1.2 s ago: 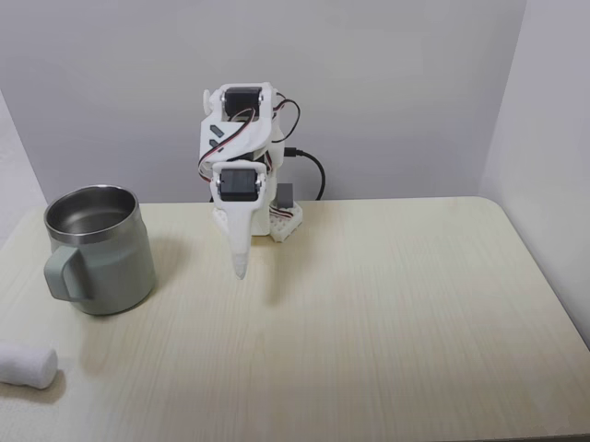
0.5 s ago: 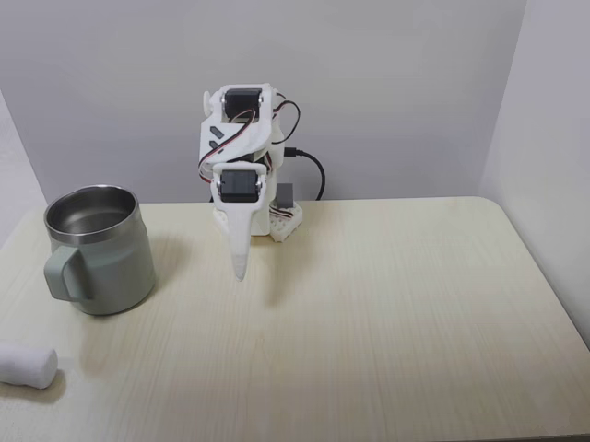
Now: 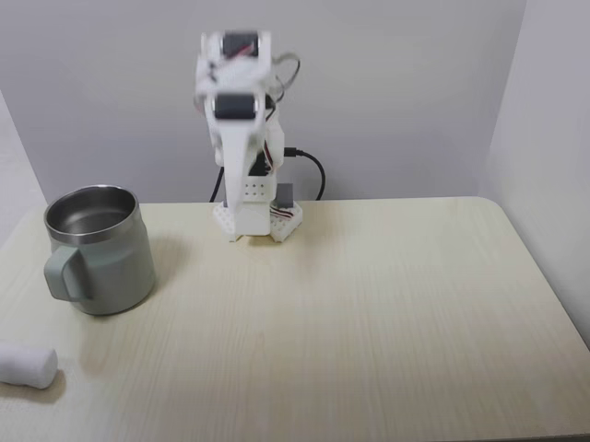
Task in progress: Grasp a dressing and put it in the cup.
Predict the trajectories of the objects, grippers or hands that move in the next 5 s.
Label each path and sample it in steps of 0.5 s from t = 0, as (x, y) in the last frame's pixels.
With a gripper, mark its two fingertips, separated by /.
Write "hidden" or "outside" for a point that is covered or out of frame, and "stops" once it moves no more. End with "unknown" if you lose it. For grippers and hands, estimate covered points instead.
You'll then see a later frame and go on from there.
white rolled dressing: (25, 365) (25, 365) (25, 365) (25, 365) (25, 365) (25, 364) (26, 332) (17, 239) (39, 226) (61, 214) (78, 203)
white robot gripper: (231, 211)/(233, 206) (136, 142)/(144, 137) (1, 140)/(16, 147) outside (1, 375)/(21, 344) (3, 383)/(27, 355) (7, 342)/(24, 324) (4, 243)/(15, 230) (23, 231)/(37, 219) (42, 219)/(59, 208) (57, 210)/(77, 200)

